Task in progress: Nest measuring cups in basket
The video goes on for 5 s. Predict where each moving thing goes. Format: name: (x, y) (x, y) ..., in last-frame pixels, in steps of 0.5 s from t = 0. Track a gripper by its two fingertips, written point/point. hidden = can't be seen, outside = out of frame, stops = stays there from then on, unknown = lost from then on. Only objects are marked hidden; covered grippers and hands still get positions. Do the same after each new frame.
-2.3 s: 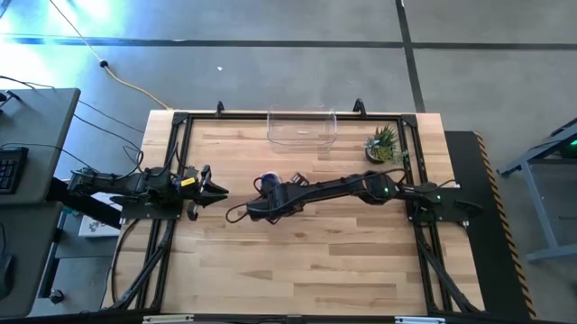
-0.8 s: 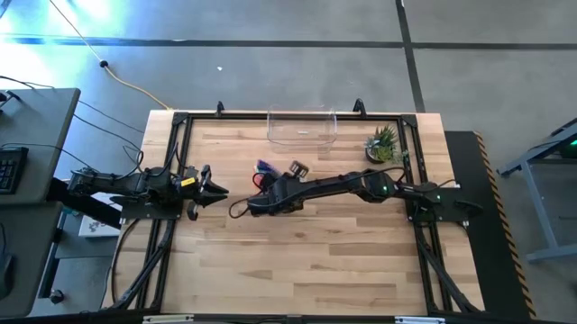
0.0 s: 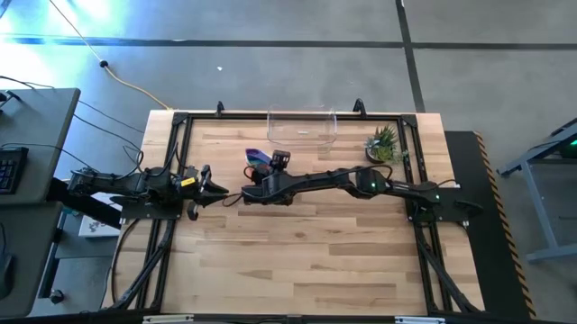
robot's right gripper: (278, 158)/(278, 157) (276, 159)/(276, 158) (276, 163)/(277, 161) (276, 164)/(276, 162) (275, 168)/(277, 161) (277, 171)/(280, 163) (280, 182)/(284, 173) (281, 189)/(285, 180) (277, 193)/(282, 184) (276, 186)/(284, 174) (275, 178)/(284, 162)

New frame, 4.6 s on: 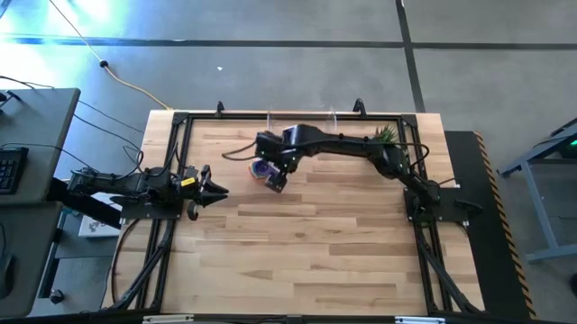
robot's right gripper: (276, 183)/(284, 169) (275, 179)/(284, 163) (276, 184)/(284, 169) (276, 185)/(283, 169) (278, 182)/(284, 167) (279, 179)/(284, 169) (279, 179)/(283, 170) (279, 179)/(284, 166) (279, 180)/(284, 168) (280, 176)/(282, 171) (281, 172)/(283, 166)

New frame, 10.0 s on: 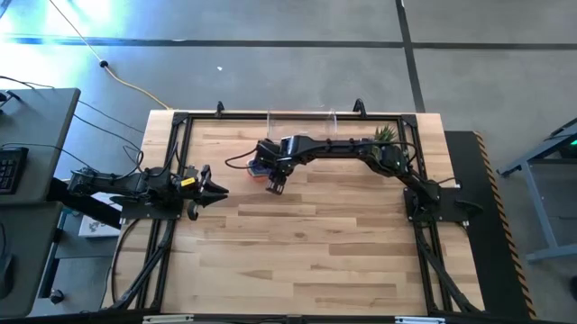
nested colorful measuring cups: (261, 169) (266, 157) (270, 144) (288, 121) (293, 124) (297, 129) stops
robot's right gripper: (276, 179)/(278, 173) (275, 176)/(278, 170) (286, 157)/(288, 150) (301, 132)/(305, 127) (305, 137)/(308, 133) (307, 142)/(311, 137) (306, 143)/(312, 135) (303, 135)/(312, 127) (310, 129)/(320, 122) (338, 155)/(343, 147) (359, 165)/(361, 155)

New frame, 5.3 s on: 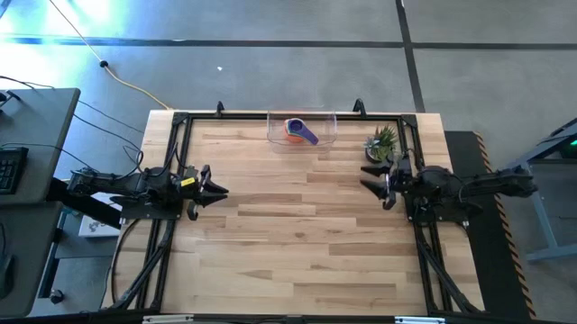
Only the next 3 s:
robot's right gripper: (360, 179)/(360, 167) (362, 192)/(362, 180) stops

